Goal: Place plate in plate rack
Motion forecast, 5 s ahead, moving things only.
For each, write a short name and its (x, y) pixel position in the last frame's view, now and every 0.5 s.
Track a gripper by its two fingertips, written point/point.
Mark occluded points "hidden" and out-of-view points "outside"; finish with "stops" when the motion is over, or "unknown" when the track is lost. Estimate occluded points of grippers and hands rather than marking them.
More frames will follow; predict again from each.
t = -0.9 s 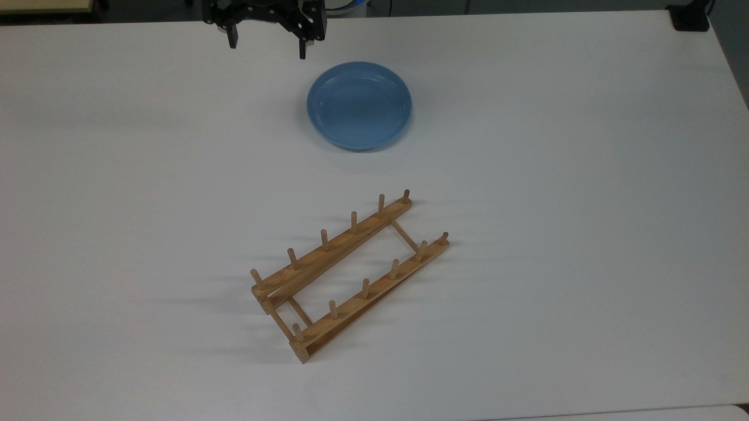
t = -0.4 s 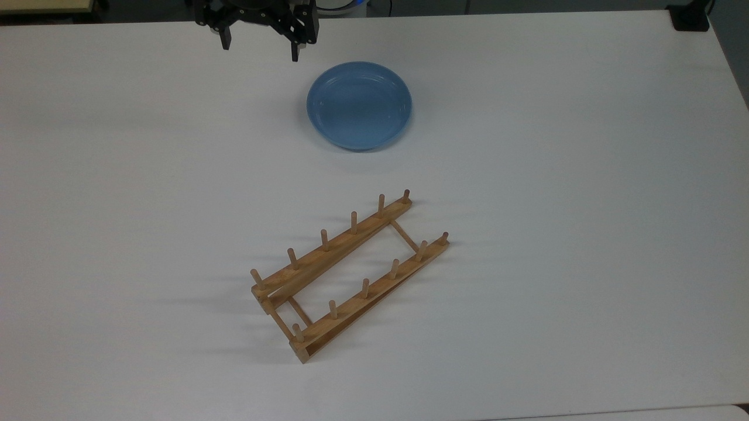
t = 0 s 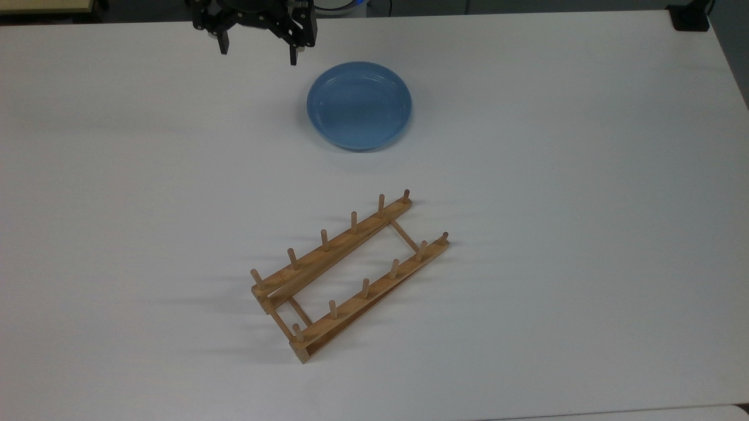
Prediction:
blue plate: (359, 106) (359, 106) (359, 106) (359, 106) (365, 110) (367, 116) (378, 134) (353, 182) (351, 216) (357, 235) (361, 241)
gripper: (227, 49)/(291, 59) (209, 95)/(269, 87) (260, 128)/(310, 113) (312, 132)/(338, 120) (321, 132)/(325, 130) (317, 124)/(319, 123) (315, 123)/(318, 123) (286, 141)/(289, 142) (284, 176)/(288, 177) (301, 197)/(304, 198) (302, 202)/(305, 203)

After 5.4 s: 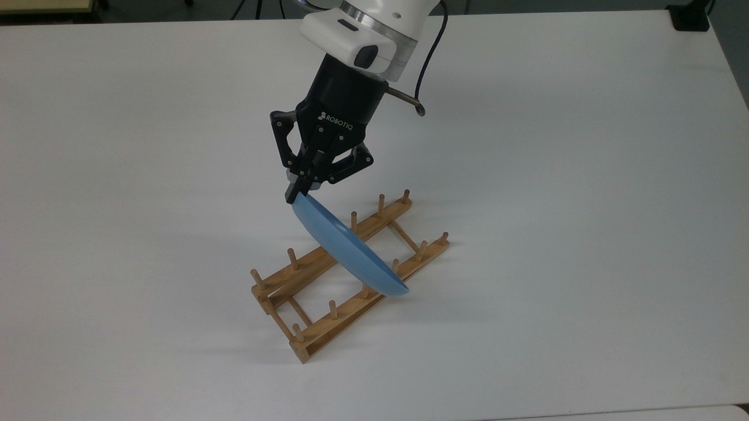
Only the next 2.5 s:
gripper: (290, 202)/(293, 203) (289, 206)/(292, 207) (286, 203)/(303, 209) (281, 170)/(346, 197) (319, 141)/(386, 164) (264, 61)/(331, 67)

